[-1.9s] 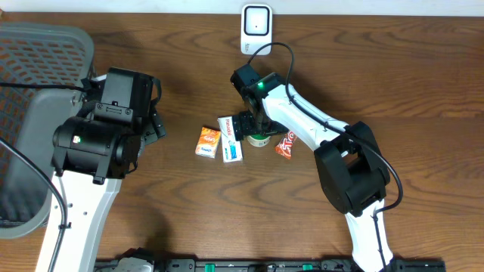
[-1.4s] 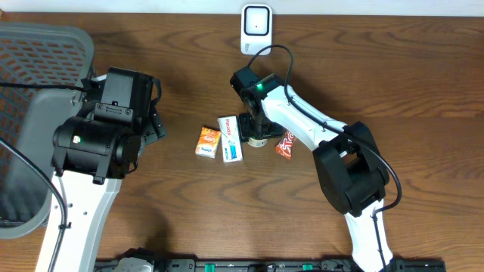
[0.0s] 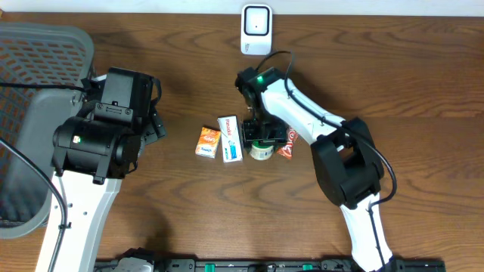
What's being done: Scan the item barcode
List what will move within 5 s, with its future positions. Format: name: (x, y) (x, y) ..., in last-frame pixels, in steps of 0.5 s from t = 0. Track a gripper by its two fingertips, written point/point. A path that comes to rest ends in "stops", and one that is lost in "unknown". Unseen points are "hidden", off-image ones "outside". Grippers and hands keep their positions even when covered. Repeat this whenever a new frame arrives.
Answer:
white jar with green lid: (262, 149) (269, 138) (266, 105) hidden hidden hidden (326, 31) (458, 92) (465, 122) (472, 153) (473, 155)
robot's right gripper: (250, 152)/(273, 151) (260, 139)/(280, 150) (250, 112)/(268, 120) (249, 16)/(269, 18) (249, 12)/(270, 11) (246, 23)/(267, 19) (338, 37)/(364, 40) (461, 95)/(482, 111) (472, 154)/outside outside (285, 91)/(321, 99)

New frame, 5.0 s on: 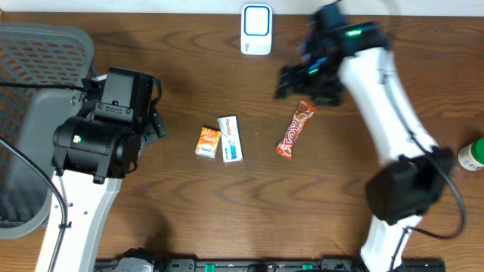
white Panadol box: (230, 138) (230, 138) (230, 138) hidden (239, 135) (240, 134) (242, 134) (237, 146) (241, 130) (243, 117) (254, 96)
small orange tissue pack: (208, 142) (208, 142) (207, 140) (207, 140) (207, 140) (207, 140) (207, 140) (201, 147) stops
robot's right gripper: (274, 98)/(310, 104) (219, 161)/(255, 155) (225, 158)/(251, 152) (252, 157)/(276, 147) (232, 153)/(262, 137) (231, 134)/(257, 119) (228, 141)/(247, 124) (232, 151)/(240, 145) (235, 127)/(243, 126) (234, 111)/(241, 113) (248, 97)/(258, 94)

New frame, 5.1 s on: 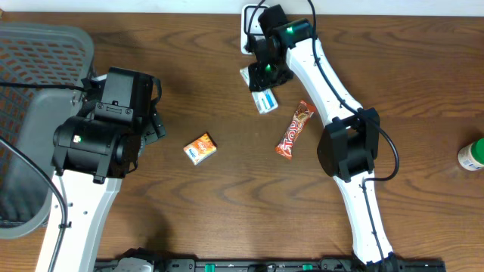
white jar with green lid: (473, 155) (473, 155) (473, 155) (473, 155) (473, 155) (473, 155) (473, 155) (473, 155) hidden hidden (481, 168)
white Panadol box: (259, 89) hidden (265, 14) (250, 16) (264, 11) hidden hidden (440, 136) (451, 150) stops
robot's right gripper: (253, 87)/(263, 84) (264, 28)/(274, 22) (258, 4)/outside (242, 18)/(246, 8) (252, 11)/(257, 0) (313, 34)/(324, 28) (403, 83)/(415, 83) (444, 137)/(464, 145) (455, 59)/outside (295, 97)/(332, 104) (270, 143)/(300, 151)

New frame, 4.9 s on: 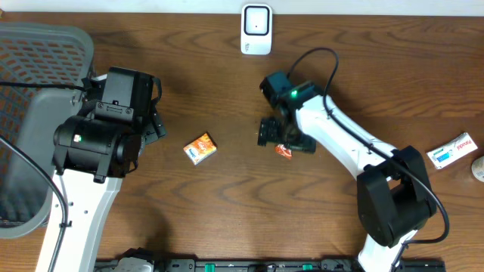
red candy bar: (296, 129) (296, 129) (268, 134) (238, 118) (233, 120) (234, 127) (237, 140) (245, 158) (278, 141) (261, 156) (257, 159)
robot's right gripper: (267, 142)/(301, 148) (289, 148)/(291, 149) (267, 152)/(267, 153) (251, 146)/(251, 145) (239, 141)/(239, 140) (238, 143)/(238, 143) (241, 149)/(241, 149) (247, 158)/(247, 159) (282, 147)/(282, 148) (269, 136)/(274, 154) (270, 124)/(279, 141)

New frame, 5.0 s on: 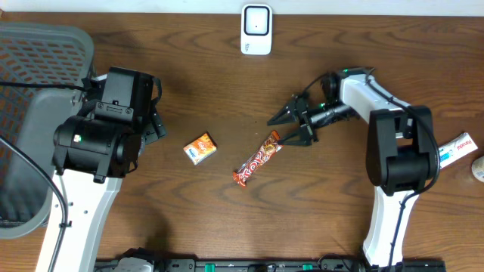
red candy bar: (257, 159) (259, 159) (254, 162) (249, 167) (249, 167) (249, 167) (247, 168) (244, 169) (252, 163) stops
robot's right gripper: (270, 124)/(279, 141) (272, 121)/(291, 134) (269, 144)/(269, 144) (272, 124)/(294, 123) (267, 151)/(292, 145) (253, 159)/(275, 152) (257, 154)/(261, 153) (269, 158)/(269, 158) (294, 131)/(307, 127) (266, 147)/(291, 149) (253, 147)/(275, 160)

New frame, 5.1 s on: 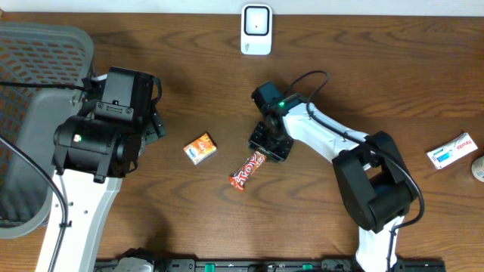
red candy bar: (254, 162) (278, 148) (299, 107) hidden hidden (279, 145) (250, 165) (220, 185) (208, 193) stops
robot's left gripper: (100, 136)/(144, 120) (100, 136)/(144, 120) (100, 136)/(144, 120) (100, 136)/(144, 120) (100, 136)/(144, 120) (100, 136)/(144, 120) (100, 136)/(144, 120) (100, 136)/(144, 120) (100, 136)/(144, 120) (105, 129)/(147, 113) (150, 182)/(161, 177)
robot's right gripper: (255, 153)/(266, 159) (290, 128)/(290, 128) (286, 111)/(299, 113) (278, 104)/(320, 112) (251, 150)/(283, 134) (264, 154)/(264, 154) (240, 133)/(242, 133) (223, 147)/(221, 143) (223, 165)/(242, 164) (220, 172)/(241, 182) (215, 170)/(235, 182)

